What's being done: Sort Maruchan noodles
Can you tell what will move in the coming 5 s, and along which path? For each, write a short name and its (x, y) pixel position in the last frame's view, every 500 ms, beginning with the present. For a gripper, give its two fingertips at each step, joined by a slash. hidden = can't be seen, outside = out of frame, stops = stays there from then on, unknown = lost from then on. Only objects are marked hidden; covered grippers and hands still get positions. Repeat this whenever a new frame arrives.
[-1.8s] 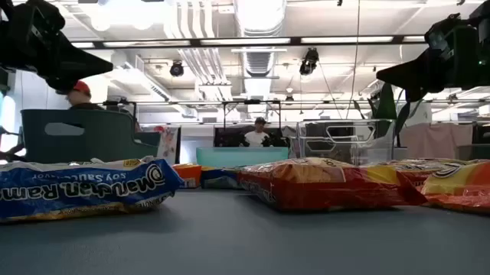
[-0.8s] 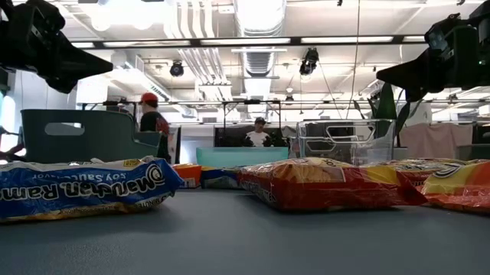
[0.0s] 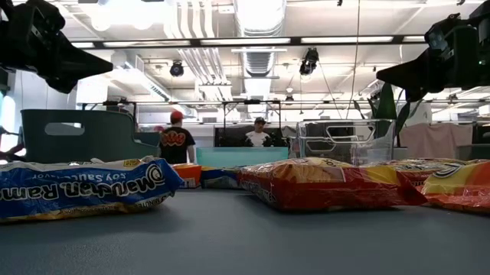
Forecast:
robot's left gripper: (112, 68)/(112, 68) (112, 68)/(112, 68) (113, 35)/(113, 35) (112, 20)/(112, 20) (113, 21)/(113, 21) (112, 20)/(112, 20) (112, 17)/(112, 17) (112, 20)/(112, 20) (110, 11)/(110, 11) (108, 2)/(108, 2) outside
robot's right gripper: (375, 89)/(375, 89) (376, 89)/(375, 89) (372, 50)/(372, 50) (337, 31)/(337, 31) outside (259, 22)/(259, 22) (228, 41)/(228, 41) (198, 70)/(198, 70) (174, 106)/(174, 106) (172, 115)/(172, 115) (160, 105)/(162, 106)

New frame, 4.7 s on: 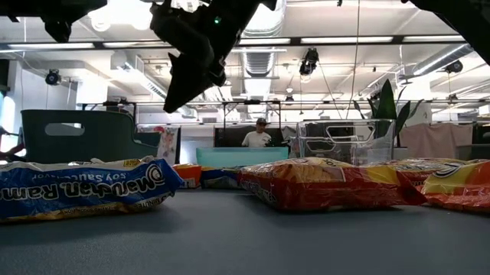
orange ramen packet: (173, 176) (173, 176) (173, 176) (173, 176) (173, 176) (173, 176) (173, 176) (175, 176) (178, 176) (185, 173) (181, 170)
robot's right gripper: (168, 111)/(168, 111) (158, 105)/(164, 106) (156, 134)/(165, 134) (120, 116)/(131, 118) (167, 135)/(175, 135) (163, 143)/(171, 142) (155, 144)/(163, 143) (149, 156)/(158, 154) (162, 177)/(169, 171) (165, 177)/(166, 176) (150, 146)/(150, 146)

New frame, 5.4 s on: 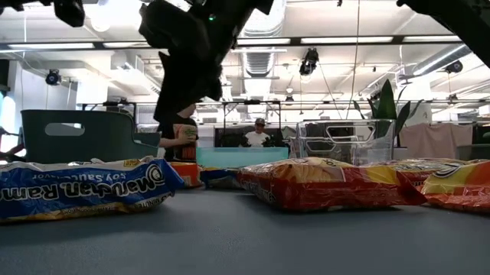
orange ramen packet: (174, 176) (174, 176) (174, 176) (174, 176) (175, 176) (176, 177) (176, 177) (175, 177) (163, 162) (160, 159) (163, 166)
robot's left gripper: outside (144, 0)/(144, 0) (147, 77)/(147, 77) (157, 131)/(157, 131) (160, 165)/(160, 165) (163, 165)/(163, 165) (142, 151)/(142, 151) (138, 170)/(138, 170) (117, 176)/(117, 176) (108, 182)/(108, 182) (107, 187)/(107, 187)
robot's right gripper: (160, 120)/(160, 120) (190, 125)/(191, 125) (213, 108)/(213, 108) (192, 124)/(192, 124) (191, 131)/(191, 131) (200, 141)/(200, 141) (190, 137)/(205, 147) (179, 139)/(204, 155) (179, 138)/(203, 155) (172, 131)/(196, 151) (164, 148)/(189, 166)

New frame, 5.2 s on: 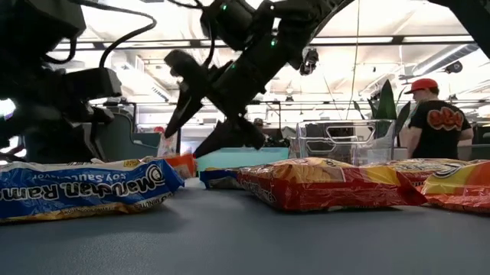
orange ramen packet: (164, 170) (168, 175) (165, 168) (170, 174) (171, 176) (169, 174) (166, 169) (164, 169) (161, 169) (157, 165) (171, 144)
robot's left gripper: (106, 178)/(106, 178) (127, 163)/(127, 163) (118, 181)/(118, 181) (108, 187)/(108, 187) (119, 164)/(119, 164) (133, 164)/(133, 164) (124, 174)/(124, 174) (113, 185)/(113, 185) (112, 185)/(112, 185) (114, 183)/(114, 183) (124, 134)/(124, 134)
robot's right gripper: (168, 136)/(192, 155) (175, 134)/(199, 152) (174, 138)/(202, 157) (171, 134)/(198, 154) (176, 136)/(202, 155) (177, 141)/(204, 159) (178, 144)/(205, 162) (170, 154)/(197, 172) (161, 159)/(182, 175) (169, 162)/(175, 167) (179, 127)/(184, 131)

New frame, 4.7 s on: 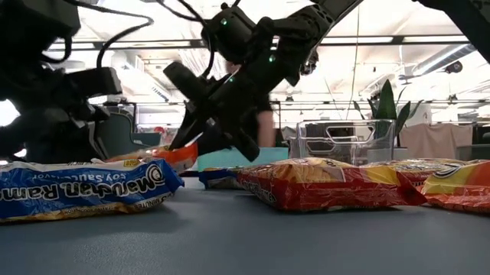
orange ramen packet: (155, 162) (182, 132) (195, 154) (200, 162) (199, 161) (198, 161) (197, 161) (196, 162) (195, 158) (199, 137) (226, 107)
robot's left gripper: (116, 174)/(116, 174) (128, 105)/(128, 105) (136, 81)/(136, 81) (164, 134)/(164, 134) (164, 169)/(164, 169) (164, 172)/(164, 172) (159, 177)/(159, 177) (160, 176)/(160, 176) (160, 176)/(160, 176) (171, 123)/(171, 123) (164, 56)/(164, 56)
robot's right gripper: (170, 152)/(176, 157) (196, 104)/(201, 109) (228, 89)/(229, 90) (227, 123)/(239, 130) (214, 133)/(238, 145) (202, 113)/(228, 130) (206, 147)/(234, 158) (193, 153)/(215, 163) (194, 149)/(203, 154) (199, 120)/(206, 125) (228, 95)/(232, 98)

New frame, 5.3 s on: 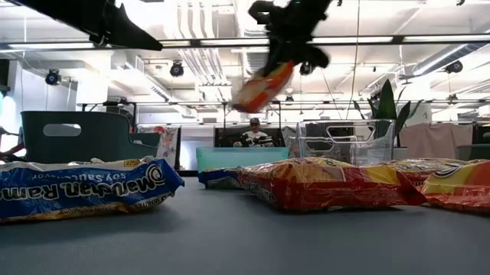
orange ramen packet: (263, 88) (338, 105) (333, 133) (324, 144) (325, 150) (325, 154) (326, 165) stops
robot's left gripper: (161, 47)/(161, 47) (162, 49)/(162, 49) (162, 49)/(162, 49) (162, 49)/(162, 49) (162, 49)/(162, 49) (163, 47)/(163, 47) (163, 49)/(163, 49) (170, 69)/(170, 69) (201, 77)/(201, 77) (227, 108)/(226, 110) (222, 125)/(219, 131)
robot's right gripper: (268, 77)/(272, 80) (335, 97)/(339, 96) (320, 125)/(320, 124) (314, 132)/(313, 131) (316, 142)/(314, 141) (315, 137)/(314, 135) (297, 92)/(298, 92) (274, 31)/(274, 34) outside outside outside

